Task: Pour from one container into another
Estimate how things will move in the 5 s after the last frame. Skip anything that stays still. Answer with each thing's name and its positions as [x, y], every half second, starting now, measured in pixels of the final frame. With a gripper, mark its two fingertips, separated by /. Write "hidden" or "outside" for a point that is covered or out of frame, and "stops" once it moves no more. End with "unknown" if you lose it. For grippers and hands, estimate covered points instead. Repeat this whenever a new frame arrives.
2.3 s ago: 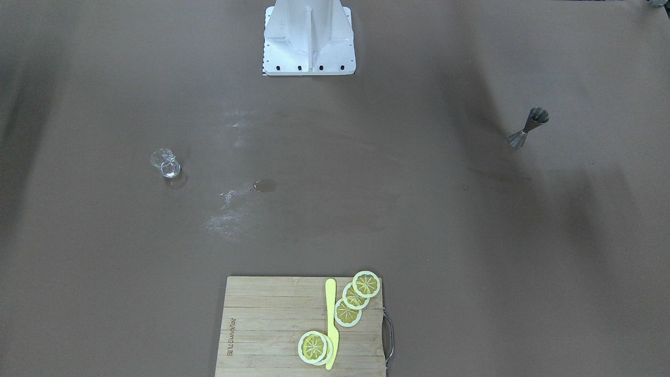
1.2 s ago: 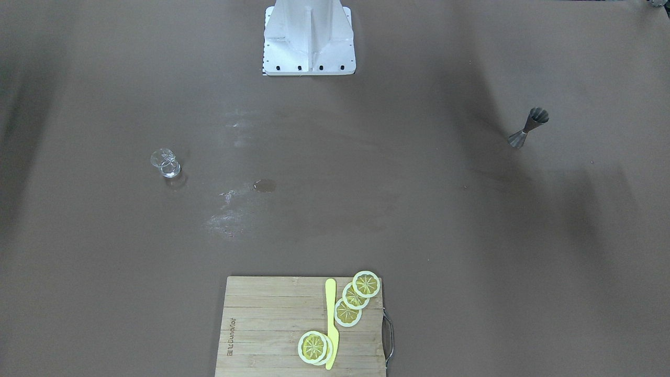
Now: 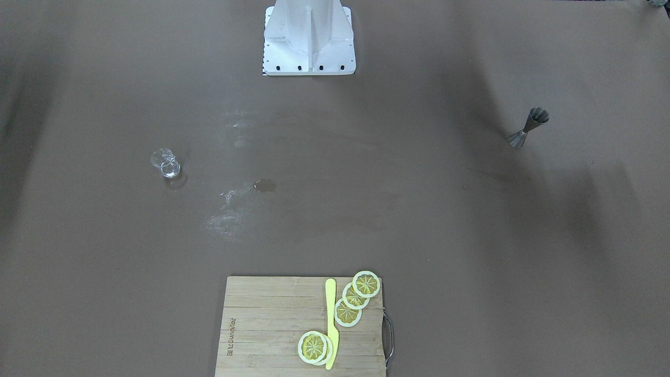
robot's left gripper: outside outside outside outside outside outside outside/[666, 111] outside/[653, 104] outside/[640, 109] [641, 132]/[602, 115] [625, 124]/[588, 104]
robot's right gripper: outside outside outside outside outside outside [1, 173]/outside [36, 181]/[10, 221] [77, 176]/[59, 214] [97, 165]/[85, 202] [104, 168]/[94, 200]

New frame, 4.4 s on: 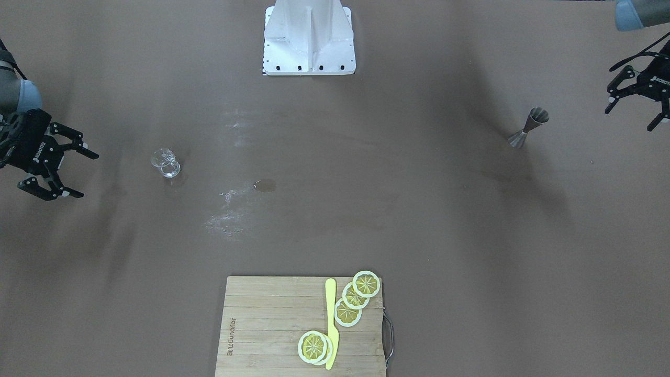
robot's left gripper: [648, 130]/[609, 114] [626, 126]/[589, 106] [613, 121]/[577, 102] [598, 115]/[563, 96] [594, 100]/[562, 79] [589, 100]/[557, 78] [590, 97]/[555, 76] [588, 101]/[552, 84] [598, 105]/[559, 96] [600, 104]/[559, 98] [602, 103]/[559, 103]
robot's right gripper: [94, 167]/[80, 204] [103, 168]/[94, 200] [109, 163]/[99, 200] [127, 155]/[122, 190] [136, 152]/[133, 185] [148, 155]/[146, 187] [156, 158]/[155, 190] [163, 158]/[161, 189] [170, 160]/[169, 191] [173, 163]/[171, 191] [174, 167]/[174, 188]

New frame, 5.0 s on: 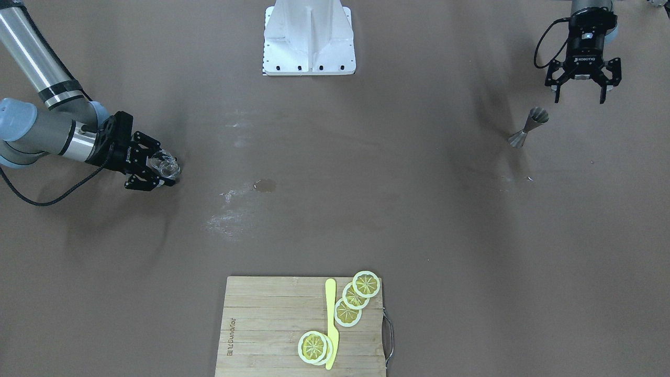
small clear glass cup: [165, 163] [166, 164] [166, 165] [163, 173] [161, 180] [159, 181] [157, 180] [158, 172] [159, 163] stops
robot's left gripper: [601, 103]/[558, 103] [609, 100]/[565, 106] [606, 98]/[563, 108] [595, 96]/[556, 110] [593, 104]/[551, 110] [581, 110]/[544, 108] [568, 109]/[534, 104] [558, 109]/[525, 103] [550, 108]/[517, 103] [545, 109]/[513, 104] [542, 114]/[509, 110]
robot's right gripper: [174, 166]/[173, 189] [175, 169]/[175, 186] [174, 169]/[173, 186] [168, 174]/[166, 192] [173, 183]/[171, 202] [170, 194]/[169, 215] [173, 183]/[170, 206] [170, 171]/[165, 195] [175, 169]/[169, 190] [169, 171]/[165, 191] [167, 174]/[164, 195]

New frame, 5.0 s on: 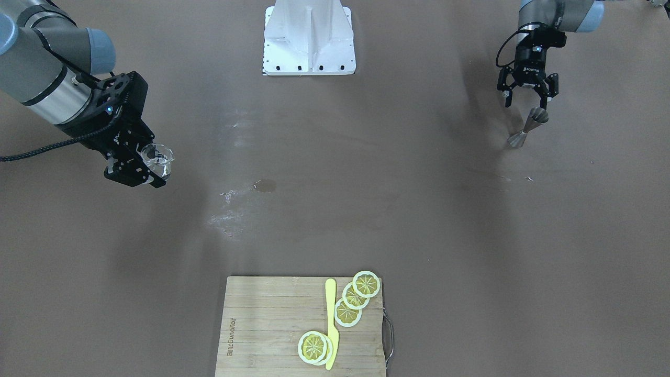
small clear glass cup: [157, 161] [163, 159] [168, 157] [170, 154] [167, 150] [165, 147] [164, 144] [163, 142] stops
steel double-cone jigger: [528, 128] [528, 128] [528, 128] [526, 126] [524, 124] [520, 121] [491, 122] [466, 123] [465, 125] [461, 128] [452, 134]
robot's left gripper: [542, 113]/[509, 109] [544, 122]/[511, 121] [545, 130]/[513, 130] [543, 135]/[519, 136] [534, 136]/[526, 137] [516, 132]/[508, 133] [472, 132]/[463, 132] [469, 138]/[460, 137] [471, 143]/[462, 143] [461, 143]/[452, 141] [456, 146]/[448, 144]
robot's right gripper: [166, 174]/[164, 195] [172, 174]/[169, 196] [178, 169]/[175, 191] [180, 164]/[177, 186] [181, 160]/[177, 182] [175, 156]/[171, 178] [174, 154]/[170, 177] [174, 153]/[170, 176] [175, 150]/[171, 172] [173, 150]/[169, 173] [170, 151]/[165, 174]

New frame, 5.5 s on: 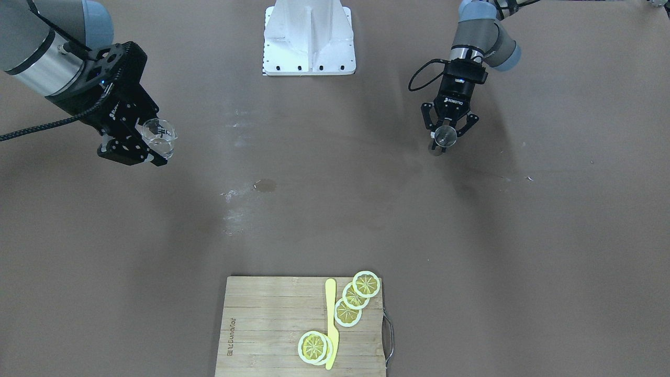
small clear glass cup: [158, 138] [156, 136] [154, 134] [158, 126] [162, 118] [167, 111] [190, 116] [212, 121] [222, 129] [232, 137] [236, 138]
steel double-cone jigger: [443, 139] [432, 150] [419, 160] [383, 159] [346, 159] [310, 158] [299, 156] [289, 154] [287, 156] stops
robot's left gripper: [442, 155]/[434, 153] [434, 167]/[426, 165] [417, 185]/[408, 183] [386, 189]/[377, 186] [340, 185]/[331, 183] [315, 179]/[307, 176] [300, 176]/[292, 173] [293, 175]/[285, 172] [288, 175]/[280, 172] [291, 180]/[282, 177] [285, 176]/[277, 173]
robot's right gripper: [169, 150]/[165, 173] [167, 147]/[161, 170] [166, 146]/[161, 169] [168, 145]/[163, 168] [177, 138]/[173, 161] [176, 125]/[171, 148] [193, 124]/[191, 145] [214, 136]/[214, 158] [221, 144]/[223, 166] [224, 146]/[227, 168] [231, 151]/[235, 174]

